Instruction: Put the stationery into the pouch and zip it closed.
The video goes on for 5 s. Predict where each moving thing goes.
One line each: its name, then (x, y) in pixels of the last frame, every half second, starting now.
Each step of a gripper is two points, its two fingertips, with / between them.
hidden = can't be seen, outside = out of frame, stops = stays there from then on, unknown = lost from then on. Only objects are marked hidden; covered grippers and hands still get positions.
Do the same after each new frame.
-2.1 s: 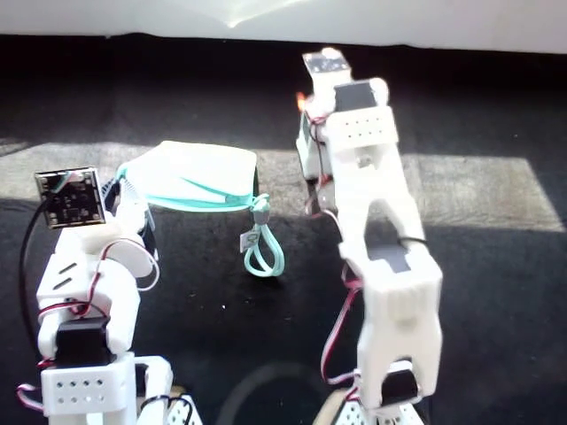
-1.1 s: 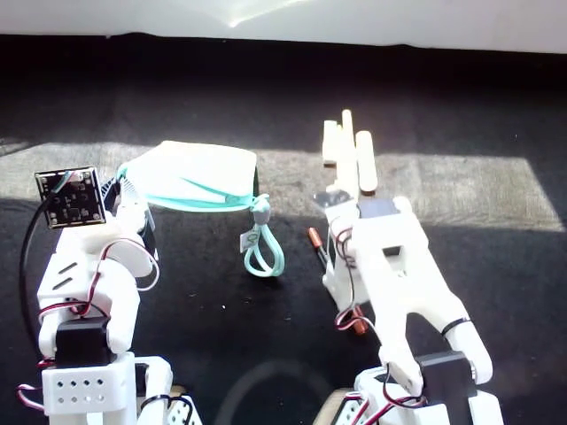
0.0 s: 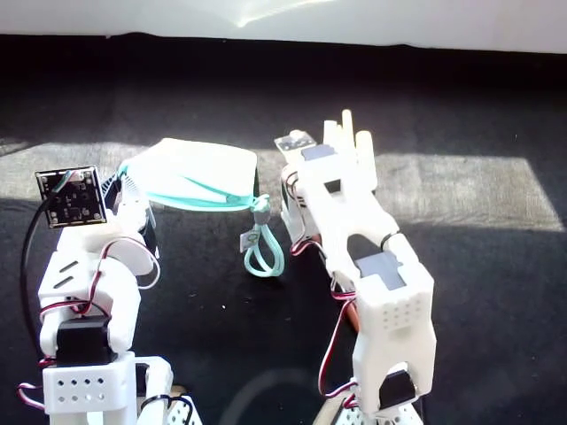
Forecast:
white mesh pouch with teal zipper: (193, 176) (193, 176) (180, 182) (230, 175) (250, 185) stops
red-capped pen: (335, 281) (330, 282) (331, 190) (349, 119) (307, 99) (269, 108) (231, 118) hidden hidden hidden hidden
left gripper: (117, 174)/(124, 174) (117, 174)/(124, 174) (104, 172)/(112, 172) (152, 152)/(162, 151) (174, 156)/(183, 156) (174, 157)/(183, 157) (174, 158)/(183, 158) (174, 158)/(183, 158) (174, 158)/(183, 158) (173, 160)/(183, 160) (173, 164)/(183, 164)
right gripper: (307, 241)/(324, 235) (309, 243)/(320, 238) (320, 149)/(334, 145) (340, 81)/(363, 80) (304, 63)/(335, 58) (257, 78)/(283, 74) (210, 94)/(230, 89) (221, 101)/(259, 84) (344, 58)/(390, 54) (354, 146)/(390, 145) (330, 176)/(356, 173)

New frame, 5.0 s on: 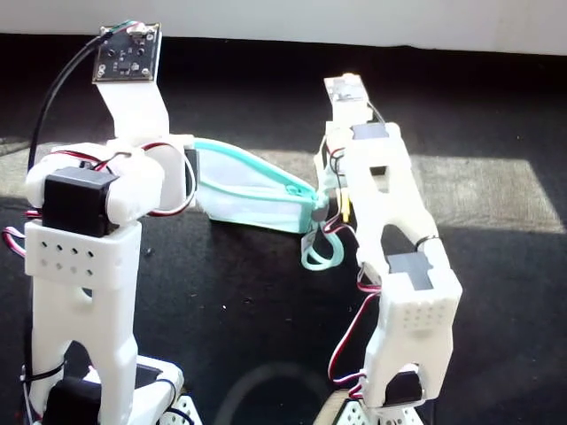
yellow pen: (343, 174) (342, 174) (343, 183) (362, 166) (398, 94) (384, 157) (381, 251) (383, 274) stops
right gripper: (330, 176)/(356, 173) (330, 172)/(353, 168) (337, 189)/(349, 187) (356, 174)/(369, 172) (392, 128)/(407, 128) (380, 184)/(393, 183) (377, 268)/(390, 267) (377, 283)/(392, 281) (363, 239)/(390, 236) (363, 232)/(383, 229) (369, 232)/(381, 231)

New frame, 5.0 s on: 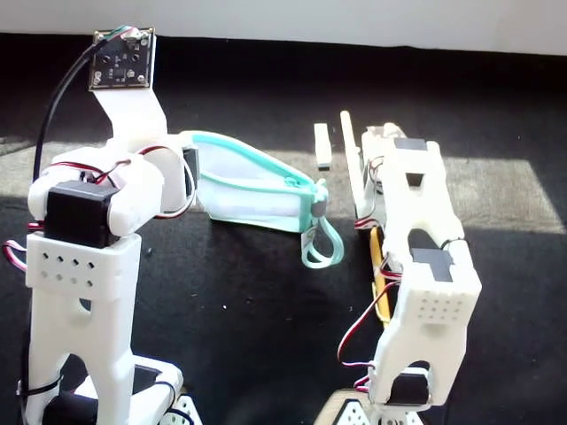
yellow pen: (379, 274) (397, 174) (297, 106) (248, 99) hidden hidden hidden hidden hidden hidden hidden
pale pink pen: (352, 158) (352, 158) (352, 158) hidden hidden hidden hidden hidden (354, 158) (366, 163) (374, 176)
green and white glue stick: hidden (371, 163) hidden hidden hidden hidden hidden hidden hidden hidden (384, 159)
left gripper: (171, 159)/(181, 159) (171, 159)/(181, 159) (171, 159)/(181, 159) (171, 159)/(181, 159) (171, 159)/(181, 159) (171, 159)/(181, 159) (171, 159)/(181, 159) (172, 159)/(181, 159) (171, 159)/(180, 159) (164, 158)/(174, 158) (159, 157)/(169, 157)
right gripper: (369, 232)/(381, 231) (394, 126)/(410, 126) (294, 66)/(322, 70) (239, 58)/(265, 58) (260, 66)/(293, 63) (281, 75)/(321, 67) (303, 97)/(343, 87) (325, 139)/(356, 133) (346, 173)/(368, 170) (359, 175)/(376, 172) (369, 189)/(383, 186)

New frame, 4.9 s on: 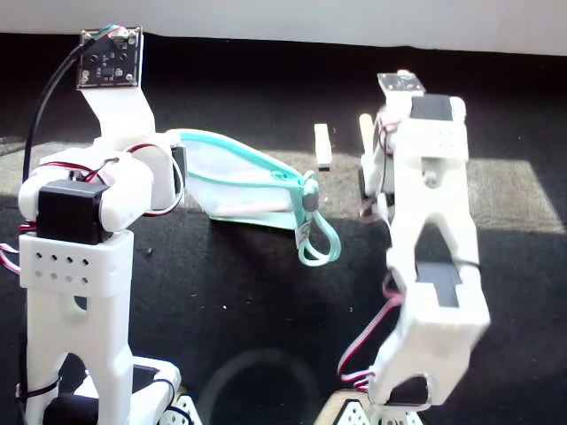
white mesh pouch with teal zipper: (242, 180) (242, 180) (242, 180) (229, 174) (229, 174) (229, 174) (238, 178) (249, 183) stops
pale pink pen: (375, 166) (363, 277) (363, 278) (363, 278) (360, 277) (360, 273) (363, 184) (321, 127) (249, 120) (237, 131) hidden
left gripper: (159, 157)/(169, 157) (159, 157)/(169, 157) (159, 157)/(169, 157) (142, 153)/(152, 153) (142, 153)/(152, 153) (142, 153)/(152, 153) (154, 155)/(164, 155) (172, 159)/(182, 159) stops
right gripper: (369, 176)/(383, 174) (360, 288)/(373, 283) (366, 264)/(390, 259) (344, 239)/(368, 233) (345, 237)/(362, 233) (348, 231)/(360, 229) (351, 148)/(375, 145) (315, 95)/(347, 87) (225, 103)/(256, 92) (213, 106)/(236, 97) (227, 114)/(257, 95)

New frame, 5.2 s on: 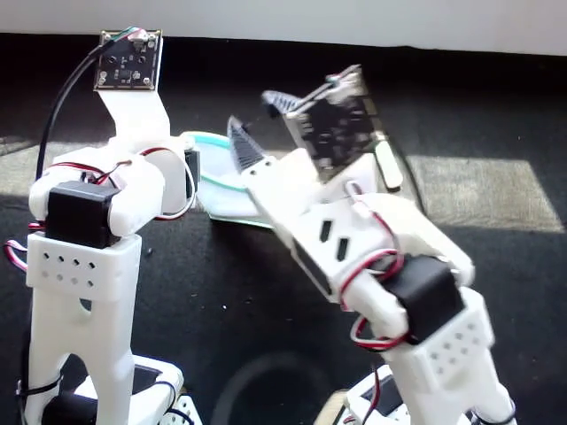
green and white glue stick: (385, 159) (385, 159) hidden (375, 158) (383, 155) (406, 134) (411, 198) (388, 283) (389, 290) (388, 290) (392, 246)
left gripper: (172, 159)/(182, 159) (172, 159)/(182, 159) (172, 159)/(182, 159) (172, 159)/(182, 159) (172, 159)/(182, 159) (172, 161)/(182, 161) (172, 162)/(182, 162) (172, 163)/(181, 163) (170, 165)/(180, 165) (168, 166)/(178, 167) (166, 172)/(176, 172)
right gripper: (232, 117)/(265, 95) (386, 135)/(423, 134) (371, 156)/(400, 152) (365, 160)/(388, 154) (372, 157)/(392, 153) (395, 130)/(417, 130) (401, 191)/(423, 190) (377, 276)/(399, 272) (376, 276)/(400, 272) (375, 266)/(396, 263) (379, 225)/(402, 222)

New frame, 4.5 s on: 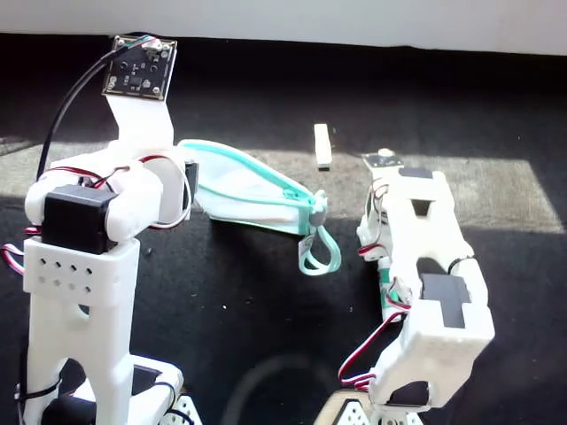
white mesh pouch with teal zipper: (247, 188) (246, 190) (245, 189) (245, 185) (245, 182) (245, 182) (245, 182) (231, 180) stops
green and white glue stick: (388, 290) (392, 246) (375, 141) (281, 128) (252, 131) hidden hidden hidden hidden hidden hidden
white eraser: (322, 146) (322, 146) (322, 146) (322, 146) hidden hidden hidden (322, 146) (333, 142) (343, 139) (357, 155)
left gripper: (168, 166)/(178, 167) (166, 172)/(176, 172) (166, 171)/(176, 172) (168, 164)/(178, 165) (169, 159)/(179, 160) (169, 159)/(179, 160) (167, 159)/(176, 160) (147, 158)/(157, 158) stops
right gripper: (375, 266)/(396, 263) (379, 225)/(402, 222) (356, 117)/(397, 115) (269, 103)/(307, 93) (229, 117)/(266, 106) (233, 151)/(274, 135) (304, 73)/(369, 61) (326, 152)/(367, 147) (332, 146)/(363, 143) (339, 140)/(359, 139) (350, 154)/(367, 153)

